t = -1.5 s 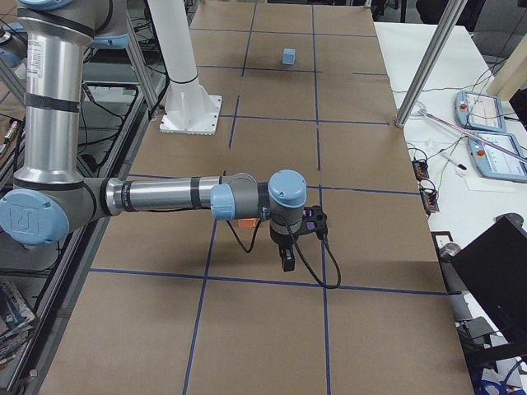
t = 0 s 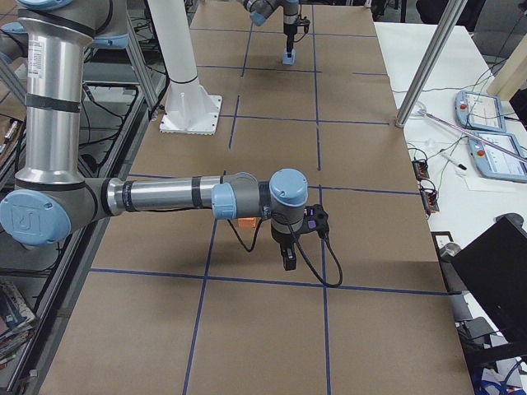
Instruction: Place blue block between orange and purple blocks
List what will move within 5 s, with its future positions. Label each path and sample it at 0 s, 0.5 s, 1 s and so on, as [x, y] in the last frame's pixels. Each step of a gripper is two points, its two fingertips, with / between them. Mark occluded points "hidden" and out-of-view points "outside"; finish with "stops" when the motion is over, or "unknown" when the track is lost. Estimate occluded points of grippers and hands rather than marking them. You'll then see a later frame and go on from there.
light blue block: [289, 57] [291, 63] [294, 69] [294, 78] [287, 100] [282, 115] stops
robot's left gripper: [291, 50]/[289, 58] [289, 56]/[287, 65] [293, 62]/[292, 67] [294, 80]/[294, 85] [285, 110]/[286, 116] [284, 112]/[284, 122] [292, 95]/[293, 106] [308, 48]/[306, 58] [315, 4]/[310, 13] outside outside
robot's right gripper: [282, 238]/[288, 266] [282, 239]/[288, 266] [282, 239]/[287, 267] [282, 239]/[287, 267] [282, 240]/[287, 267] [282, 240]/[287, 268] [283, 238]/[289, 265] [290, 232]/[299, 258] [295, 223]/[303, 249] [307, 192]/[314, 216] [307, 143]/[312, 162]

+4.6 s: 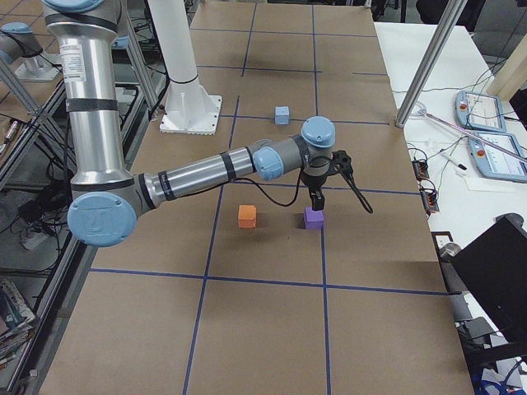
light blue block: [282, 115] [282, 115] [282, 115] [282, 115] [282, 115] [284, 128] [287, 151] [291, 174] [288, 194] [284, 212] [287, 215]
robot's right gripper: [308, 186]/[315, 209] [305, 138]/[310, 156] [298, 109]/[301, 123] [287, 101]/[289, 114] [283, 111]/[285, 123] [284, 112]/[286, 120] [294, 123]/[295, 130] [296, 165]/[297, 174] [284, 201]/[284, 212] [281, 207]/[281, 221] [284, 200]/[284, 221]

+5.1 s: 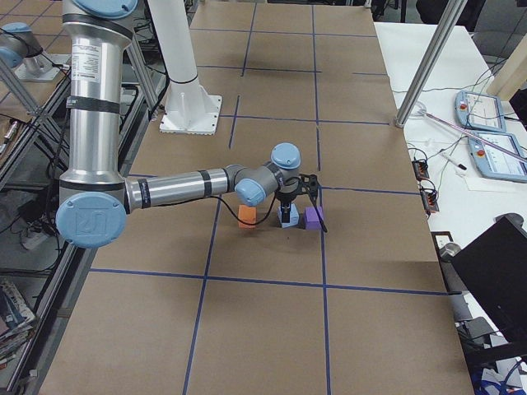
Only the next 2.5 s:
robot's right gripper: [286, 200]/[286, 221] [294, 216]/[297, 240] [285, 236]/[288, 264] [278, 239]/[280, 267] stops

